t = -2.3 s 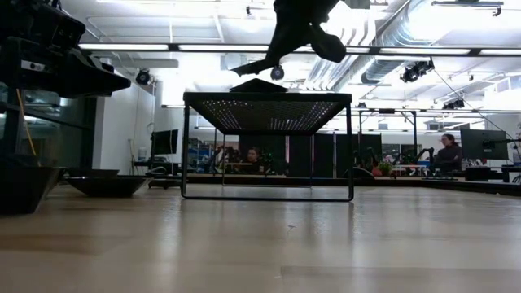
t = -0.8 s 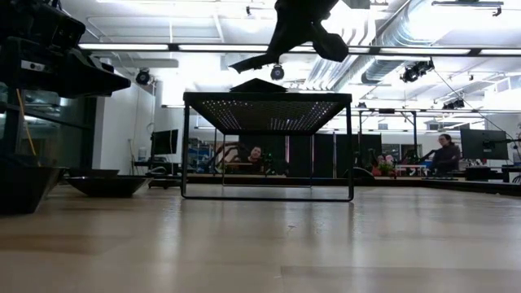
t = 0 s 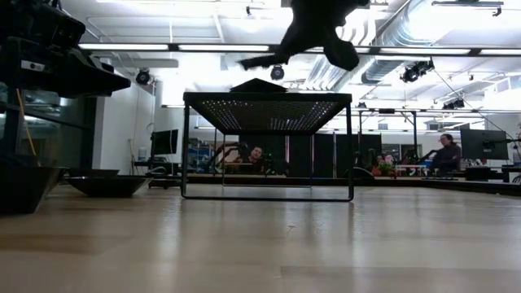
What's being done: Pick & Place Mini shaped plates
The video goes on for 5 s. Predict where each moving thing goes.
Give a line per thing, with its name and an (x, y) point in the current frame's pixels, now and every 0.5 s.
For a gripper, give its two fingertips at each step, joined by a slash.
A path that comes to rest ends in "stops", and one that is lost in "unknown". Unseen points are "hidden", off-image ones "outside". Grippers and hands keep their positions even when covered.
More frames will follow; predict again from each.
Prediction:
black square plate: (262, 61) (265, 50) (259, 65) (258, 72) (260, 79) (259, 85) stops
robot's right gripper: (274, 57)/(274, 57) (274, 45)/(274, 45) (268, 65)/(268, 65) (268, 74)/(268, 74) (271, 80)/(271, 80) (269, 79)/(272, 83) (268, 73)/(274, 82) (279, 65)/(283, 72) (281, 70)/(281, 70) (276, 77)/(276, 77) (302, 56)/(302, 56)

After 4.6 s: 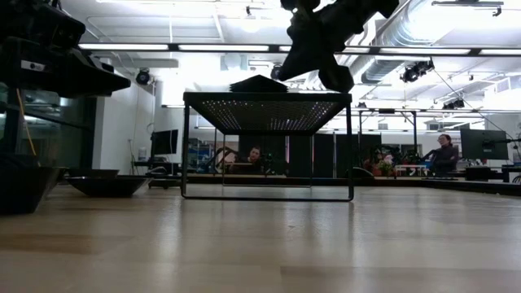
robot's left gripper: (128, 75)/(128, 75) (128, 75)/(128, 75) (128, 75)/(128, 75) (128, 75)/(128, 75) (128, 75)/(128, 75) (128, 75)/(128, 75) (128, 75)/(128, 75) (128, 75)/(128, 75) (131, 71)/(131, 71) (134, 67)/(134, 67) (132, 57)/(132, 57)
robot's right gripper: (277, 77)/(277, 77) (314, 51)/(314, 51) (352, 68)/(352, 68) (384, 87)/(384, 87) (397, 76)/(397, 76) (409, 86)/(409, 86) (411, 92)/(411, 92) (404, 100)/(404, 100) stops

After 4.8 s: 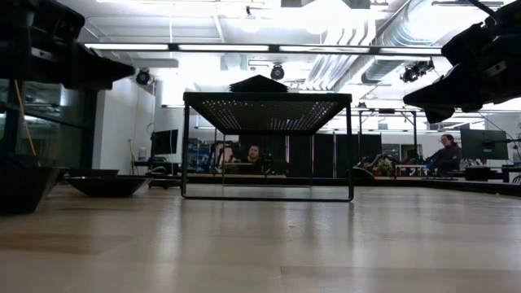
robot's left gripper: (134, 61)/(134, 61) (133, 60)/(133, 60) (139, 75)/(140, 77) (140, 81)/(139, 83) (113, 125)/(113, 124) (100, 150)/(101, 152) (95, 156)/(95, 160) (91, 162)/(91, 166) (90, 164)/(90, 167) (88, 165)/(88, 168) (87, 167)/(87, 168)

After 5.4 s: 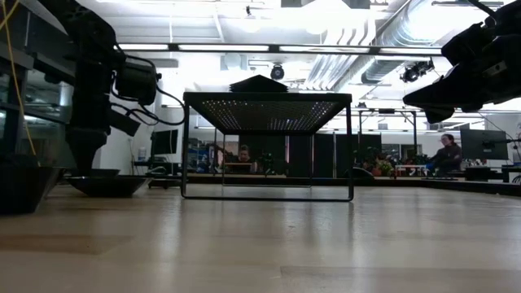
black square plate: (93, 177) (119, 158) (147, 138) (170, 114) (202, 96) (228, 74) (239, 77) (248, 79) (252, 80) stops
robot's left gripper: (88, 168)/(88, 168) (110, 149)/(110, 149) (134, 127)/(134, 127) (155, 104)/(155, 104) (182, 92)/(182, 92) (210, 71)/(210, 71) (223, 71)/(223, 71) (237, 76)/(237, 76) (240, 75)/(240, 75) (240, 81)/(240, 81) (240, 73)/(240, 73)

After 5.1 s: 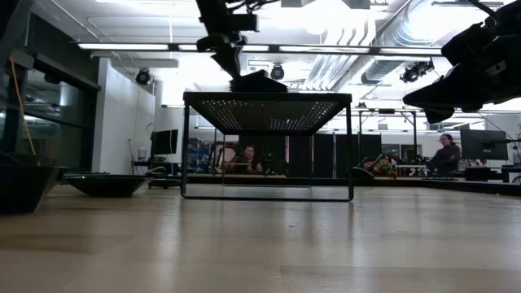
robot's left gripper: (238, 74)/(238, 74) (240, 76)/(240, 76) (243, 71)/(242, 71) (239, 83)/(239, 83) (238, 90)/(238, 90) (238, 90)/(238, 90) (240, 90)/(237, 90) (218, 78)/(213, 78) (185, 80)/(180, 80) (164, 130)/(158, 130) (157, 155)/(149, 156)

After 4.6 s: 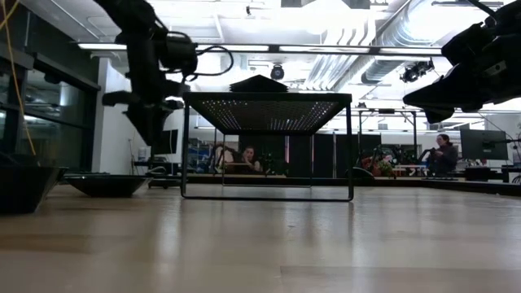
mini black dish: (165, 182) (165, 182) (165, 182) (165, 182) (165, 182) (165, 182) (165, 182) (166, 182) (166, 182) (167, 180) (165, 167)
robot's left gripper: (160, 136)/(154, 137) (156, 158)/(148, 160) (160, 163)/(152, 164) (167, 162)/(155, 166) (170, 171)/(154, 177) (165, 173)/(155, 177) (163, 174)/(156, 177) (160, 175)/(157, 176) (159, 175)/(159, 175) (158, 175)/(158, 175) (157, 153)/(157, 153)

